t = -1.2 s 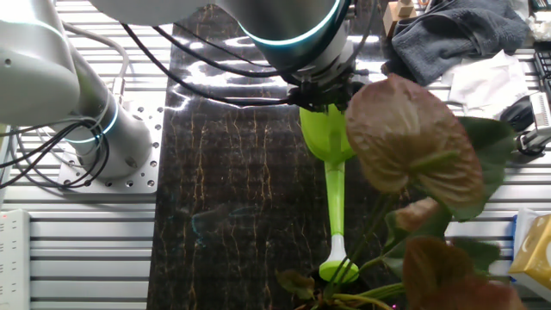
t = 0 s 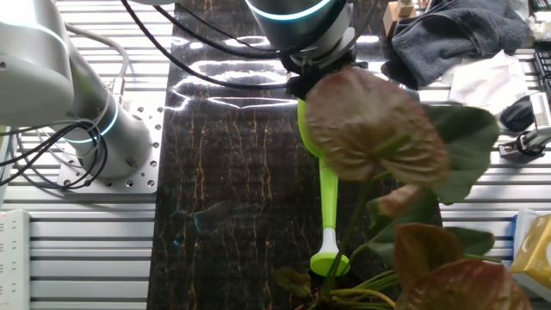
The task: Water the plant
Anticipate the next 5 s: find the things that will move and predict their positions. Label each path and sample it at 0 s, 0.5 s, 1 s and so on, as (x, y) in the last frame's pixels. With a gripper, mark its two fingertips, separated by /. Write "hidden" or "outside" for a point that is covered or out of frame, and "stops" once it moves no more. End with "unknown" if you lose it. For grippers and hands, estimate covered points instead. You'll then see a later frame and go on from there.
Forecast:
green watering can: (327, 150) (326, 145) (324, 140) (323, 131) (323, 124) (325, 117) (333, 111) (342, 107) (347, 105) (350, 106) (351, 107)
black robot gripper: (319, 104)/(330, 103) (318, 100)/(329, 100) (317, 95)/(329, 95) (318, 86)/(329, 86) (321, 77)/(333, 77) (326, 70)/(337, 70) (336, 65)/(347, 65) (346, 63)/(357, 63) (351, 63)/(362, 63) (354, 65)/(365, 65) (354, 68)/(365, 68)

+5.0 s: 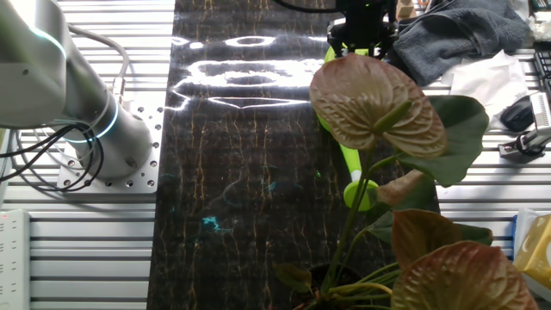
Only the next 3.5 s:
black robot gripper: (354, 68)/(365, 68) (353, 72)/(364, 72) (352, 73)/(363, 73) (351, 74)/(362, 74) (349, 75)/(360, 75) (346, 74)/(362, 75) (342, 73)/(367, 74) (337, 72)/(371, 73)

